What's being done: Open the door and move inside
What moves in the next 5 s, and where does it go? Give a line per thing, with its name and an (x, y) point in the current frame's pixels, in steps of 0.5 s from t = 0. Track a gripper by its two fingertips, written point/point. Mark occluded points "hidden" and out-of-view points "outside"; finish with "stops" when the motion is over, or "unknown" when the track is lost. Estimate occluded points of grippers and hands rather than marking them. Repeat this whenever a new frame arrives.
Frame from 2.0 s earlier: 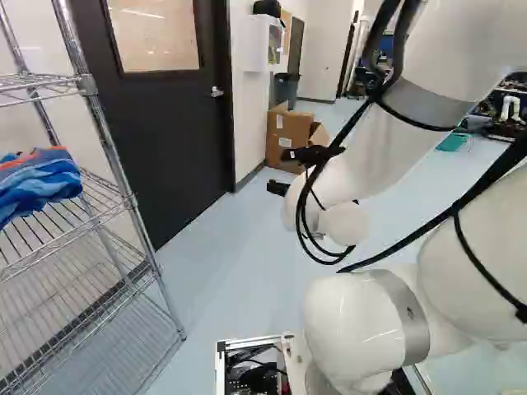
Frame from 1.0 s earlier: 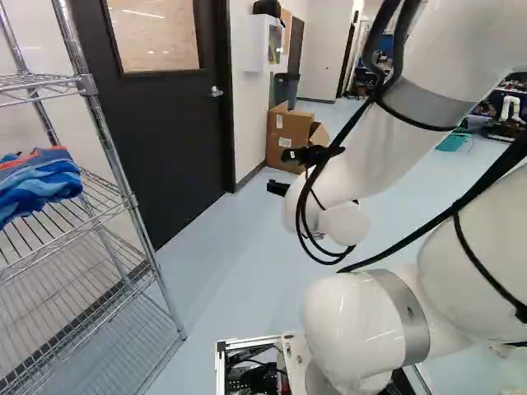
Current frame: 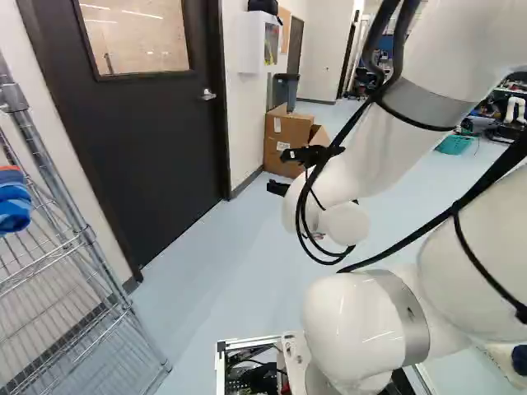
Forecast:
dark door with window: (141, 116) (134, 122) (127, 127) (135, 130) (147, 131) (161, 134) (180, 133) (190, 134) stops
robot's right gripper: (273, 179)/(308, 177) (273, 179)/(308, 177) (273, 179)/(308, 177) (273, 179)/(308, 177) (273, 179)/(308, 177) (273, 179)/(308, 177) (273, 179)/(308, 177) (273, 179)/(308, 177) (273, 179)/(308, 177) (273, 168)/(308, 167) (273, 155)/(308, 154)

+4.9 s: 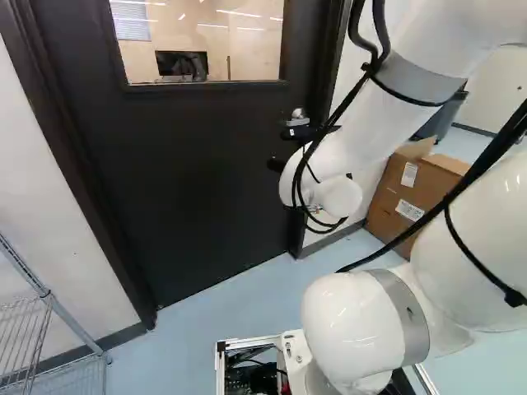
robot's right gripper: (273, 157)/(308, 157) (272, 146)/(307, 145) (271, 135)/(306, 132) (269, 124)/(302, 117) (270, 114)/(302, 106) (268, 117)/(298, 110) (266, 124)/(295, 117) (263, 132)/(291, 125) (263, 140)/(290, 134) (262, 148)/(289, 141) (265, 151)/(290, 145)

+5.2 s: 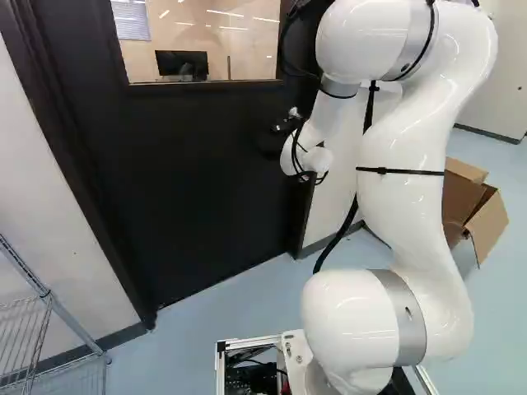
dark door with window: (189, 133) (186, 132) (183, 131) (181, 129) (177, 128) (174, 126) stops
robot's right gripper: (264, 150)/(289, 143) (260, 148)/(284, 140) (258, 143)/(281, 136) (255, 139)/(278, 133) (250, 135)/(273, 131) (243, 134)/(265, 130) (235, 133)/(257, 128) (232, 132)/(254, 128) (233, 133)/(255, 129) (237, 136)/(260, 131) (242, 139)/(265, 134)

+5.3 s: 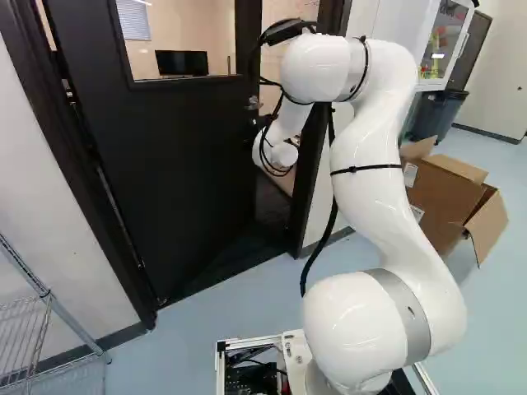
dark door with window: (170, 124) (170, 124) (170, 124) (170, 124) (170, 124) (170, 124) (170, 124) (171, 124) (172, 124) (187, 123) (209, 122)
robot's right gripper: (244, 141)/(268, 136) (249, 144)/(274, 140) (253, 148)/(279, 144) (258, 152)/(286, 148) (263, 157)/(292, 153) (270, 161)/(301, 158) (276, 166)/(309, 165) (278, 170)/(312, 169) stops

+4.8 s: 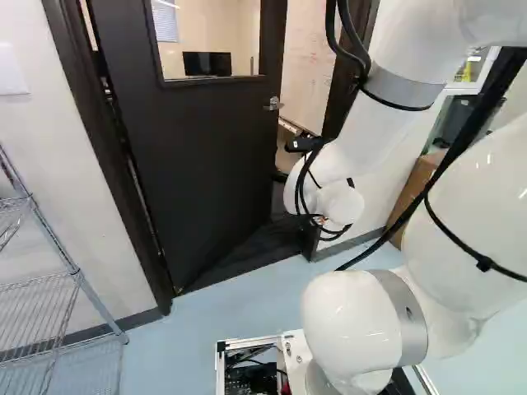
dark door with window: (200, 123) (221, 121) (233, 122) (236, 125) (238, 129) (239, 133) (239, 136) (238, 139) stops

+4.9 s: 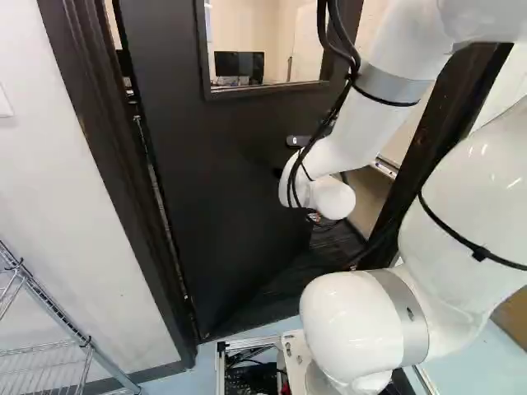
dark door with window: (237, 143) (236, 143) (235, 142) (234, 142) (228, 140) (222, 138) (216, 136) (209, 135) (201, 134) (194, 133) (186, 133)
robot's right gripper: (279, 167)/(313, 169) (276, 166)/(309, 167) (269, 164)/(302, 165) (262, 161)/(294, 162) (253, 161)/(286, 160) (245, 160)/(277, 158) (236, 156)/(268, 153) (227, 153)/(258, 148) (217, 151)/(248, 144) (206, 149)/(237, 140) (196, 148)/(226, 137)

